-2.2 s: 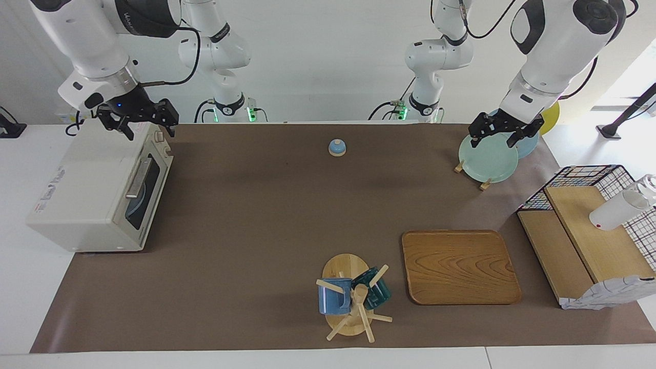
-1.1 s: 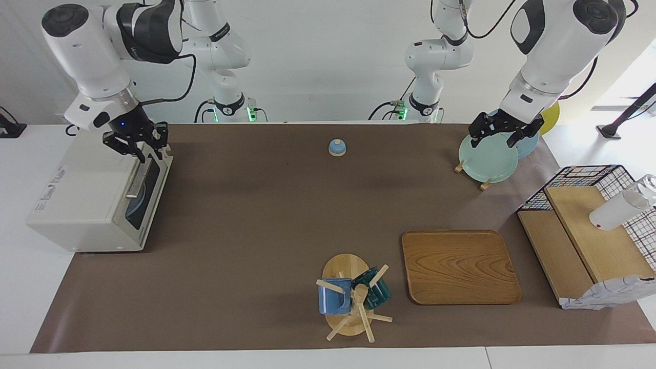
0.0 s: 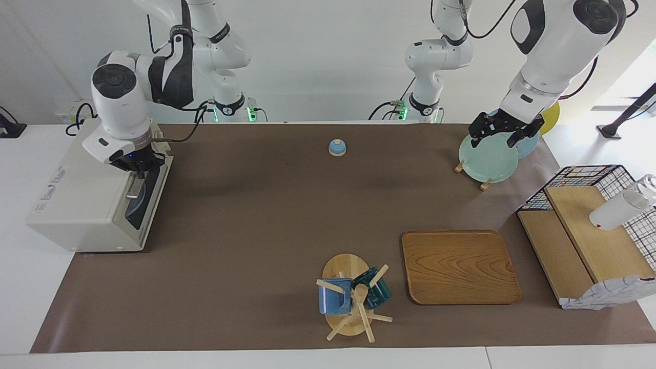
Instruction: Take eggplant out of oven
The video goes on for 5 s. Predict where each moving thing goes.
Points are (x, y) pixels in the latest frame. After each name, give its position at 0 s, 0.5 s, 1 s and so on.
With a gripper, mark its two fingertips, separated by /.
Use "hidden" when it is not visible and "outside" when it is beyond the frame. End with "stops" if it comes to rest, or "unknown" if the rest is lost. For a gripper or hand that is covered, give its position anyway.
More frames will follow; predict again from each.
oven door: (147, 191) (156, 193) (173, 202) (179, 207) stops
light blue plate: (145, 199) (145, 199) (145, 199) (145, 199) (146, 200) (148, 201) (167, 201) (221, 199) (301, 195) (325, 205) (324, 206)
dark purple eggplant: hidden hidden (146, 196) (148, 196) (150, 198) (150, 199) (166, 200) (213, 197) (286, 192) (313, 201) (320, 204)
robot's right gripper: (140, 176)/(141, 176) (170, 190)/(170, 190) (201, 211)/(201, 211) (210, 219)/(210, 218) (190, 200)/(201, 200) (174, 200)/(193, 200) (187, 197)/(188, 196) (251, 188)/(252, 188) (342, 195)/(343, 195) (343, 201)/(354, 202) (275, 200)/(280, 200)

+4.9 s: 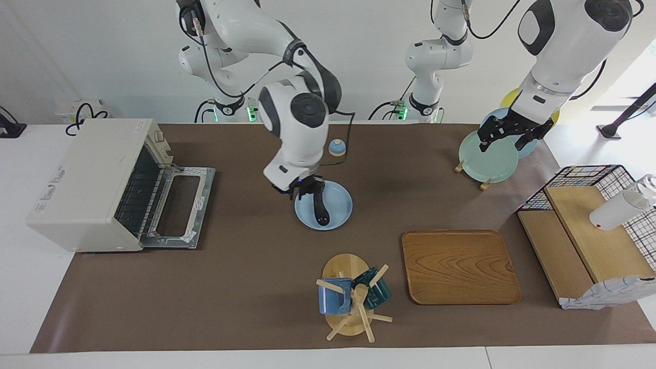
oven door: (179, 207) (179, 207) (179, 207) (178, 206) (166, 197) (149, 191) stops
dark purple eggplant: (320, 204) (320, 204) (320, 204) (320, 204) (320, 204) (320, 204) (330, 211) (393, 226) (439, 250) (460, 268) (460, 269)
robot's left gripper: (484, 150)/(517, 148) (401, 170)/(433, 169) (330, 191)/(359, 192) (312, 202)/(339, 203) (304, 203)/(330, 204) (305, 202)/(329, 204) (320, 211)/(329, 211) (377, 219)/(387, 218) (450, 247)/(460, 246) (451, 267)/(460, 266) (451, 262)/(475, 261)
robot's right gripper: (287, 199)/(295, 199) (227, 210)/(227, 210) (215, 209)/(215, 209) (208, 209)/(208, 209) (183, 191)/(184, 191) (148, 176)/(148, 175) (142, 153)/(157, 152) (128, 151)/(164, 149) (138, 152)/(174, 149) stops

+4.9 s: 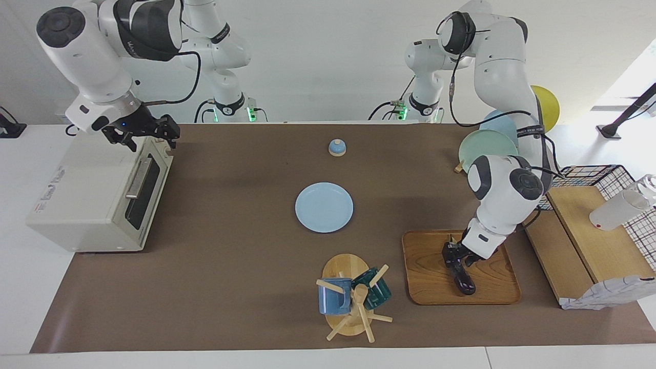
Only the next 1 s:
robot's left gripper: (449, 266)/(468, 265) (472, 217)/(504, 216) (480, 142)/(514, 140)

